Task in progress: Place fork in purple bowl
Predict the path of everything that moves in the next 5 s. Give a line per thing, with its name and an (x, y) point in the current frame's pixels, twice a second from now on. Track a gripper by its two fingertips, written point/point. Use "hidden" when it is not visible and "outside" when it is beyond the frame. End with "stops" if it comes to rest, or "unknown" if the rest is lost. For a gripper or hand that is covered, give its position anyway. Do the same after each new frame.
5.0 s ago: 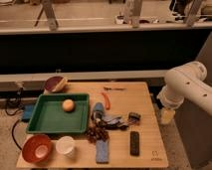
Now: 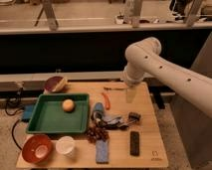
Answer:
robot's right gripper: (128, 103)/(121, 82) (123, 101)/(116, 80) (120, 100)/(113, 79) (116, 98)/(110, 78) (115, 97)/(108, 77) (114, 96)/(108, 76) (115, 95)/(108, 76) (115, 97)/(110, 78) (119, 99)/(114, 82) (118, 96)/(113, 80) (119, 97)/(114, 82)

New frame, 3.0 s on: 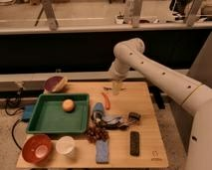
robot's right gripper: (115, 95)/(108, 76) (115, 97)/(110, 78) (119, 99)/(114, 82) (118, 96)/(113, 80) (119, 97)/(114, 82) (119, 98)/(115, 84) (118, 98)/(115, 87) (117, 97)/(115, 90) (117, 97)/(115, 91) (116, 94)/(116, 93) (117, 91)/(116, 90)

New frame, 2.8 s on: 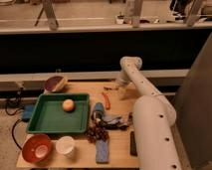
metal fork: (115, 89) (114, 89) (114, 88) (114, 88) (114, 88) (114, 87) (113, 87) (113, 87) (113, 86) (110, 86) (104, 85)
robot's right gripper: (119, 98)/(115, 85) (117, 97)/(115, 90) (117, 97)/(115, 90) (116, 95)/(116, 92) (116, 93)/(116, 92) (117, 91)/(116, 89) (117, 88)/(117, 86) (117, 87)/(116, 86) (116, 87)/(115, 86) (114, 88)/(114, 86) (113, 88)/(113, 86)

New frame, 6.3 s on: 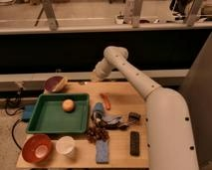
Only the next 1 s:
metal fork: (91, 82) (79, 81) (68, 81)
robot's right gripper: (91, 82)/(90, 81) (78, 80)/(77, 78) (69, 78)/(68, 76)

